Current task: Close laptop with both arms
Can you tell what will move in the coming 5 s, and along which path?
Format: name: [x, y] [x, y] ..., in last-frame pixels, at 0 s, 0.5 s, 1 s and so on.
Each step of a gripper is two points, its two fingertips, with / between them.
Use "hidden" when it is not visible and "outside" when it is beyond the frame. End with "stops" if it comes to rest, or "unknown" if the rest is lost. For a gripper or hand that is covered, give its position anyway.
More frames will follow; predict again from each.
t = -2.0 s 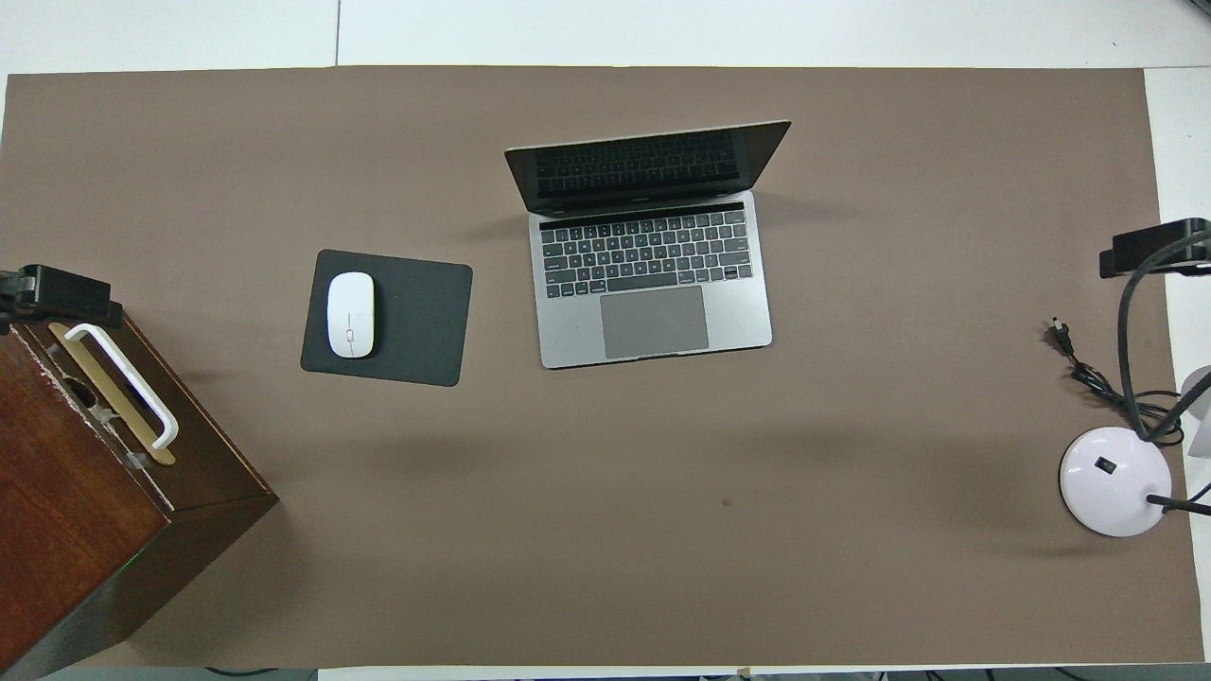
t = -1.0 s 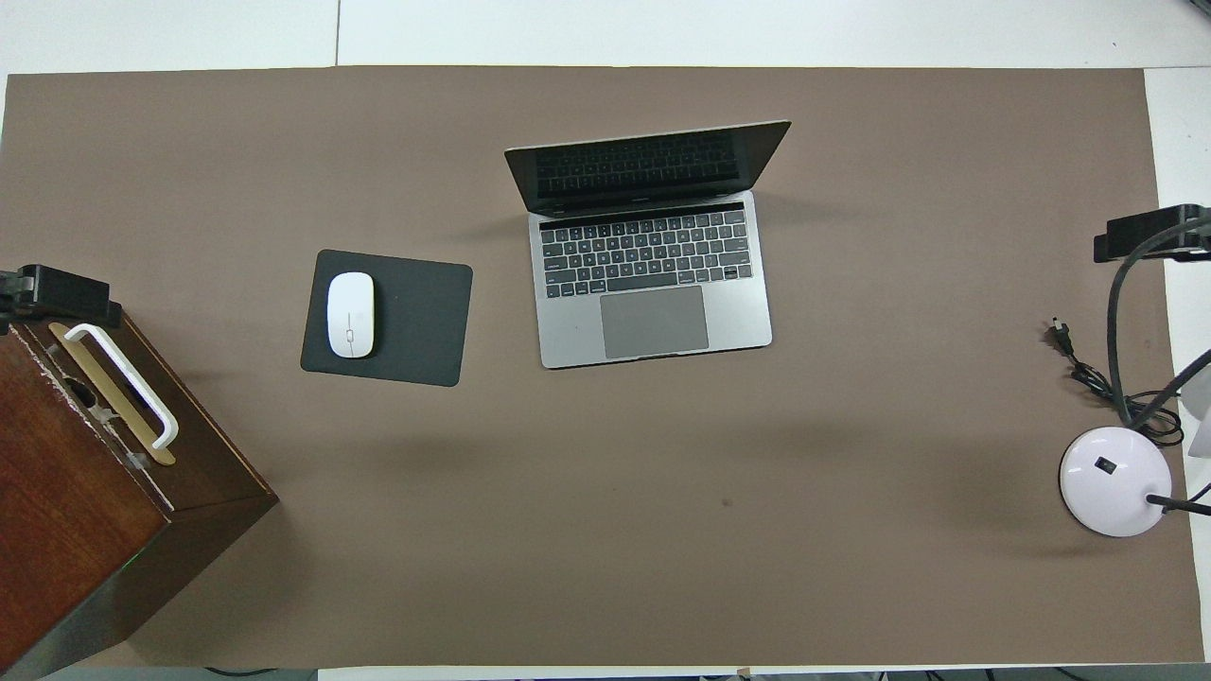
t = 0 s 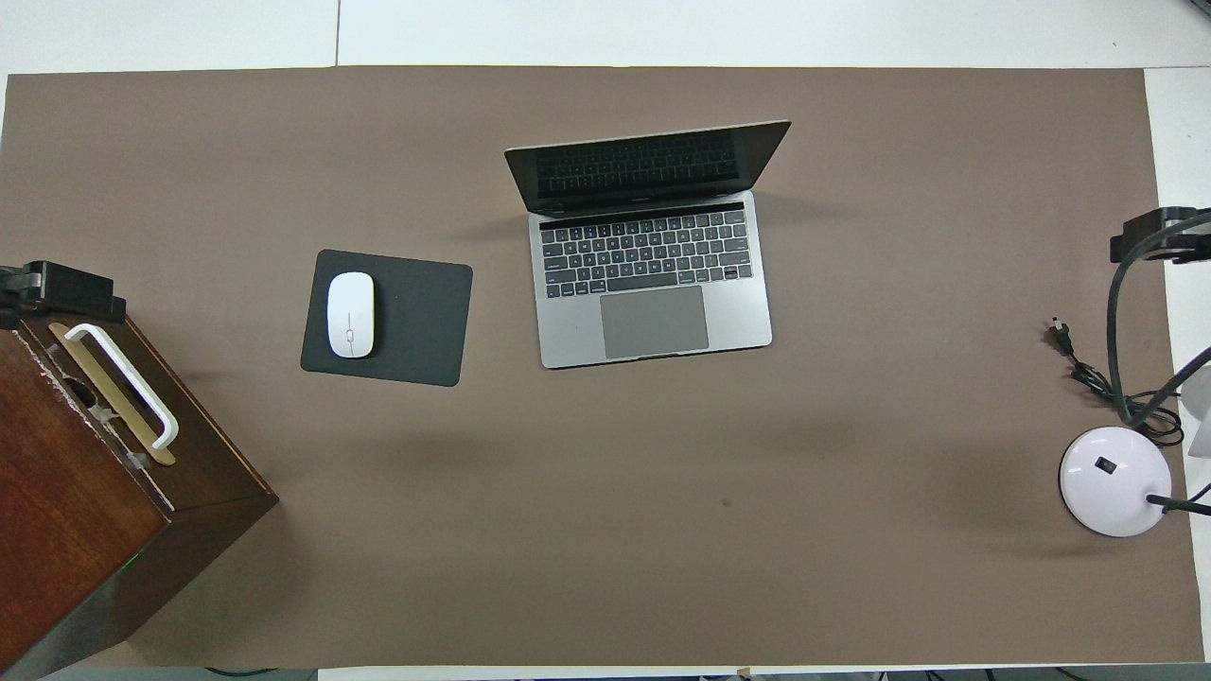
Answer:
robot's left gripper: [111, 310]/[7, 317] [94, 304]/[58, 306] [87, 288]/[86, 288] [225, 264]/[224, 264] [350, 271]/[349, 271] [438, 301]/[438, 301] [500, 313]/[499, 313] [531, 320]/[530, 319] [544, 323]/[543, 323] stops
robot's right gripper: [1176, 249]/[1118, 249] [1174, 249]/[1120, 248] [1073, 201]/[1073, 201] [963, 90]/[962, 90] [897, 3]/[896, 3] [802, 15]/[801, 14] [765, 30]/[765, 29] [730, 71]/[729, 71] [726, 85]/[725, 84] [721, 93]/[720, 93] [702, 100]/[701, 100]

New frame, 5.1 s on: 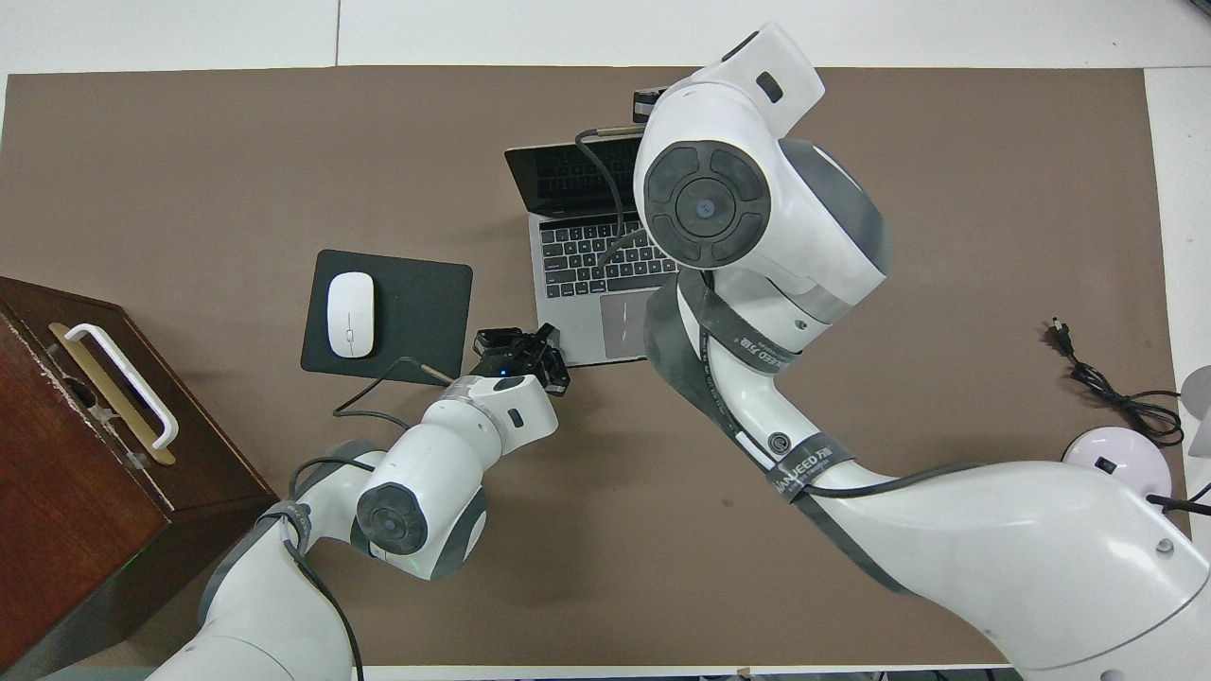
silver laptop: [649, 244] [649, 244] [649, 244] [649, 244] [649, 245] [651, 258] [651, 274] stops
robot's right gripper: [702, 91]/[701, 91] [708, 56]/[708, 56] [706, 57]/[706, 57] [689, 79]/[688, 78] [680, 107]/[679, 107] [665, 138]/[665, 137] [652, 178]/[652, 178] [646, 214]/[645, 214] [658, 243]/[657, 243] [644, 262]/[644, 262] [637, 273]/[637, 273]

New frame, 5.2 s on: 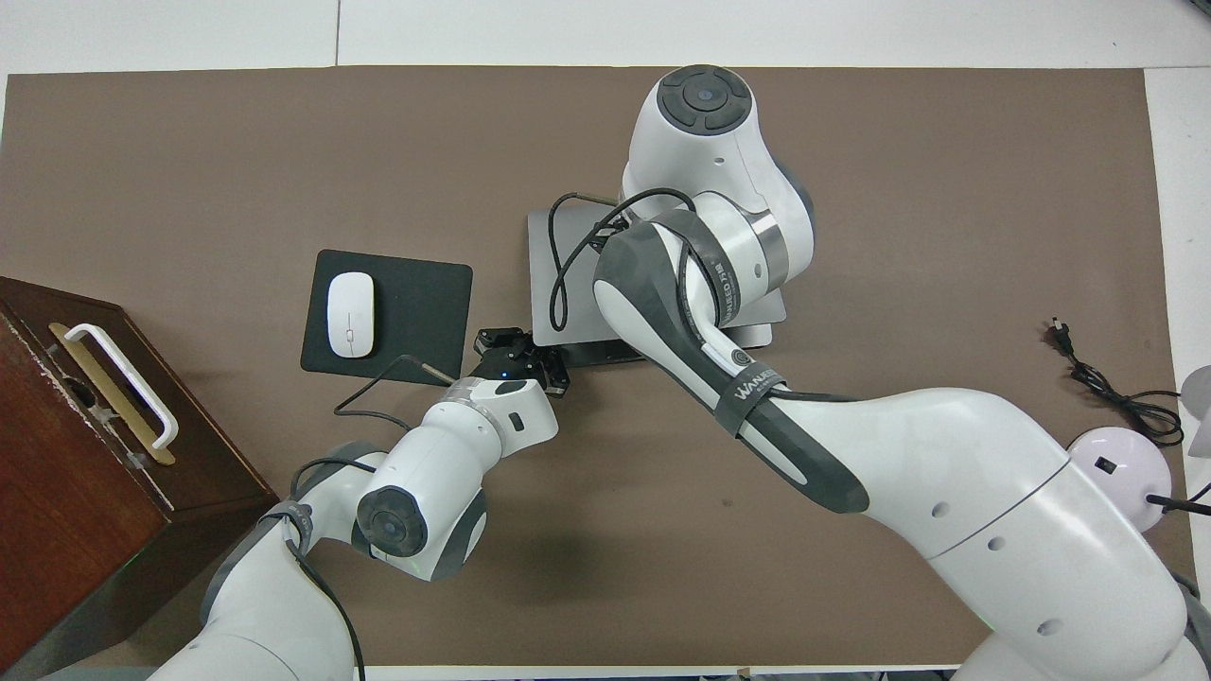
robot's left gripper: [549, 326]/[548, 326] [549, 326]/[548, 326] [549, 326]/[548, 326] [549, 326]/[548, 326] [549, 326]/[548, 326] [548, 326]/[548, 326] [543, 330]/[543, 329] [527, 354]/[526, 353] [498, 374]/[498, 374] [422, 361]/[421, 360] [272, 332]/[272, 332]
robot's right gripper: [634, 276]/[633, 276] [631, 278]/[630, 278] [631, 279]/[630, 279] [643, 284]/[643, 284] [673, 274]/[672, 273] [769, 234]/[768, 233] [895, 191]/[894, 191] [1029, 187]/[1028, 187] [1159, 240]/[1125, 245] outside/[1127, 216] outside/[1127, 244]

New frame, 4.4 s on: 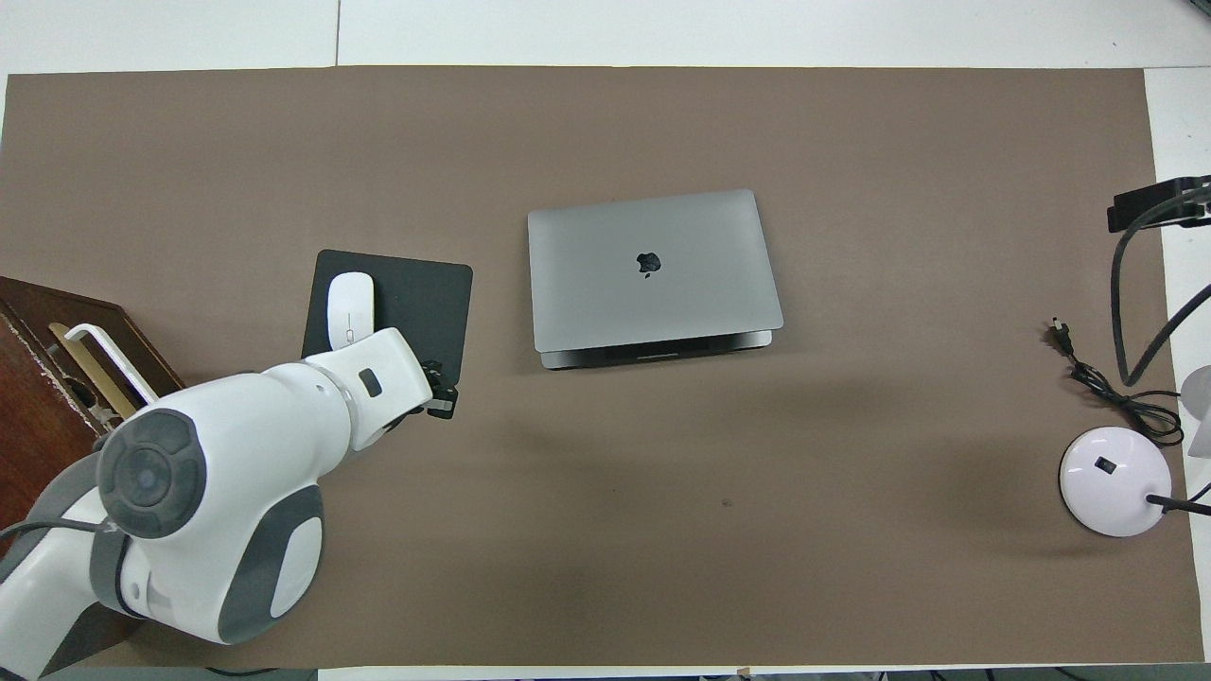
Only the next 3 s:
robot's left gripper: [432, 365]/[431, 365] [298, 334]/[297, 334] [127, 312]/[94, 311] [109, 281]/[10, 281] [116, 271]/[13, 276] [89, 274]/outside [93, 284]/outside
robot's right gripper: outside/[1121, 217] outside/[1128, 241] outside/[1135, 246] outside/[1131, 245] stops

